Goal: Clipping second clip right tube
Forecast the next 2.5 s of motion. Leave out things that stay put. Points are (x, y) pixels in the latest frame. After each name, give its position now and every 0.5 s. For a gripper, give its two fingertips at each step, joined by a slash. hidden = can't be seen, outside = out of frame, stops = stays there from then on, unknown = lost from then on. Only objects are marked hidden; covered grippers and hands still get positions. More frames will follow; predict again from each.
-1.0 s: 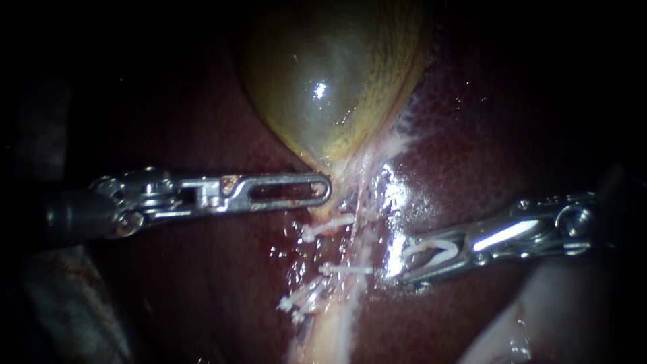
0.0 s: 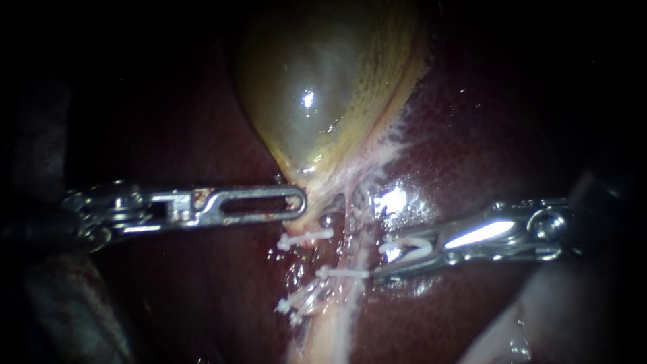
white surgical clip: (402, 254) (373, 256) (362, 256) (352, 255) (342, 254) (336, 256)
white surgical clip: (304, 239) (290, 238) (287, 239) stops
left gripper: (306, 199)/(304, 204) (290, 198)/(288, 203) (286, 198)/(284, 203) stops
right gripper: (368, 275)/(384, 241) (344, 275)/(359, 244) (334, 274)/(348, 243) (322, 273)/(338, 243) (313, 271)/(328, 243) (308, 269)/(321, 250)

